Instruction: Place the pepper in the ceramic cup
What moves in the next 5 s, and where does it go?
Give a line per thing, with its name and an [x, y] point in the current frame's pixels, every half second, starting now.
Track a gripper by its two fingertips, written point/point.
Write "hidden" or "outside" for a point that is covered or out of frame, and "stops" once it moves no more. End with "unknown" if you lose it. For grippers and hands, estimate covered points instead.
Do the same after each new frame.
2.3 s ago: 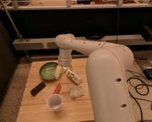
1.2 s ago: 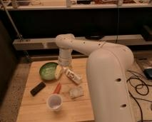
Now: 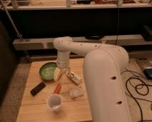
robot's right gripper: [68, 73]/[56, 80] [67, 74]/[56, 81] [66, 74]/[55, 82] [65, 74]/[54, 83] [64, 75]/[54, 84] [60, 79]/[48, 90] [60, 82]/[47, 92] [63, 84]/[49, 92] [64, 85]/[50, 92] [61, 88]/[53, 92] [57, 88]/[55, 89]

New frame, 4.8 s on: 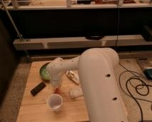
red-orange pepper: [57, 89] [57, 87] [57, 87] [57, 90] [57, 92] [56, 94] [56, 97] [54, 99] [53, 100] [53, 100] [51, 101]
white cup: [55, 103] [55, 103] [55, 103] [55, 103] [55, 104] [55, 104] [55, 105] [53, 107] [52, 109] [54, 110] [53, 113]
robot's right gripper: [58, 89]/[53, 91] [56, 86]/[54, 87] [55, 87]/[53, 88] [56, 89]/[54, 90] [55, 91]/[53, 92] [55, 93]/[52, 94] [56, 94]/[50, 98] [56, 95]/[49, 101] [55, 97]/[47, 102] [52, 98]/[50, 101] [50, 101]/[49, 101]

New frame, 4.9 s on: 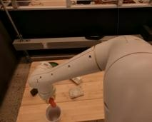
red-orange pepper: [52, 101] [51, 102] [50, 103] [49, 104] [48, 104] [47, 105] [46, 106] [44, 105] [44, 105] [44, 107] [46, 110]
robot's right gripper: [50, 100]/[49, 101] [49, 103]/[48, 103] [49, 106]/[46, 109] [42, 105]/[39, 107] [42, 107]/[41, 108] [42, 106]/[41, 107] [44, 104]/[43, 106] [43, 102]/[38, 107] [42, 103]/[39, 106] [43, 105]/[40, 108] [46, 111]/[45, 113]

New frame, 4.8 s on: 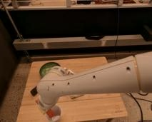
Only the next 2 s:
red-orange pepper: [46, 109] [47, 111] [51, 110] [58, 105] [62, 104]
robot's right gripper: [45, 109]/[44, 110] [50, 110]/[43, 118] [58, 103]/[41, 121] [59, 100]/[41, 118] [58, 97]/[40, 114]

